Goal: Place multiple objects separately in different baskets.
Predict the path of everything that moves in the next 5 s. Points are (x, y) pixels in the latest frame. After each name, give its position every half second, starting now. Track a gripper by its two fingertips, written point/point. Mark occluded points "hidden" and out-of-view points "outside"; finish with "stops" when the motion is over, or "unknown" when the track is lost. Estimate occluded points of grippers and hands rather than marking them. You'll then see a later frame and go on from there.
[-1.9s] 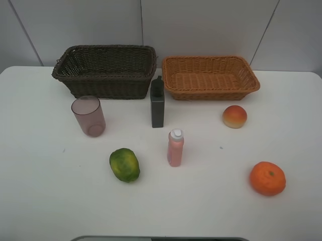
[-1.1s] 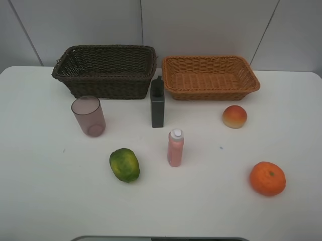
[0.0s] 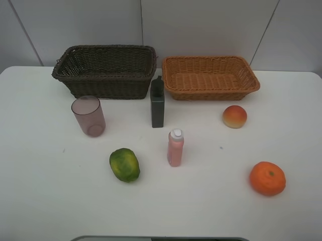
red-yellow peach: (234, 116) (234, 116) (234, 116) (234, 116) (234, 116) (234, 116) (235, 117) (236, 117) (237, 117) (242, 112) (248, 97)
robot gripper: outside outside (293, 115)/(319, 116) (244, 115)/(285, 112) (233, 115)/(270, 113) (221, 115)/(255, 115) (222, 118)/(252, 117) (224, 120)/(250, 119) (225, 123)/(249, 120) (229, 117)/(255, 115) (234, 103)/(261, 100)

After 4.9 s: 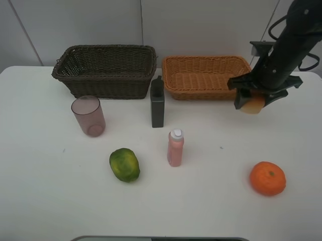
red-yellow peach: (252, 102) (237, 80) (224, 63) (214, 74) (213, 77) stops
robot gripper: (237, 108)/(265, 105) (224, 85)/(250, 83) (212, 68)/(235, 66) (204, 78)/(225, 76) (202, 81)/(228, 77) (210, 79)/(243, 74) (224, 95)/(261, 90) (236, 122)/(277, 118) (248, 149)/(293, 147) (248, 158)/(294, 155) (246, 163)/(291, 161)

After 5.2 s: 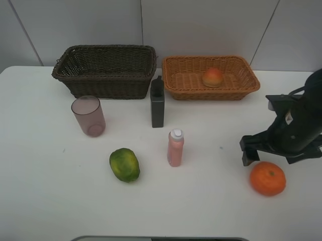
orange tangerine: (268, 178) (268, 178) (268, 179) (268, 179) (268, 179) (266, 162) (256, 120) (243, 87) (232, 71) (228, 71) (227, 77)
robot gripper: (246, 165)/(290, 163) (246, 171)/(289, 168) (247, 178)/(288, 174) (248, 184)/(287, 180) (248, 184)/(287, 180) (246, 168)/(285, 164) (236, 126)/(273, 122) (225, 92)/(259, 88) (217, 75)/(246, 71) (211, 70)/(242, 64) (205, 70)/(239, 61)

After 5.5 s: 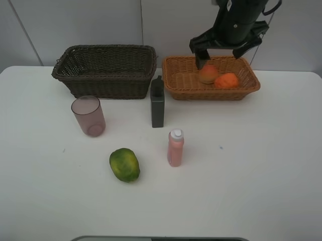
black rectangular bottle: (157, 103) (157, 103) (157, 103) (157, 103) (157, 103) (157, 103) (156, 102) (154, 94) (134, 55) (109, 30) (95, 33)
robot gripper: (200, 69)/(236, 58) (155, 82)/(194, 72) (135, 85)/(175, 77) (137, 92)/(176, 82) (140, 100)/(175, 91) (144, 104)/(168, 98) (148, 102)/(164, 98) (147, 93)/(162, 89) (128, 52)/(144, 45) (104, 29)/(120, 21) (90, 35)/(104, 28)

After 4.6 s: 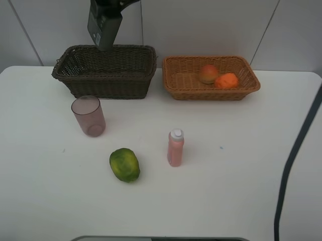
black rectangular bottle: (104, 26) (97, 36) (119, 47) (121, 57) (123, 58) stops
robot gripper: (99, 24)/(115, 16) (92, 38)/(106, 31) (115, 53)/(126, 49) (115, 60)/(128, 55) (114, 56)/(143, 51) (124, 66)/(158, 59) (137, 81)/(171, 71) (155, 104)/(192, 93) (169, 130)/(209, 121) (162, 142)/(202, 136) (165, 144)/(198, 139)

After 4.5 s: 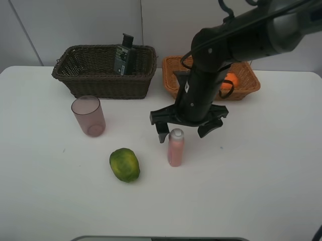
pink bottle with white cap: (176, 148) (177, 148) (179, 148) (180, 148) (164, 109) (147, 69) (135, 49) (129, 60) (126, 67) (125, 70) (125, 70)
robot gripper: (162, 142)/(201, 137) (165, 144)/(197, 139) (169, 146)/(194, 142) (172, 148)/(190, 144) (156, 109)/(174, 104) (140, 68)/(158, 63) (128, 48)/(146, 43) (122, 59)/(139, 56) (116, 64)/(143, 60) (112, 58)/(148, 53) (116, 49)/(152, 41)

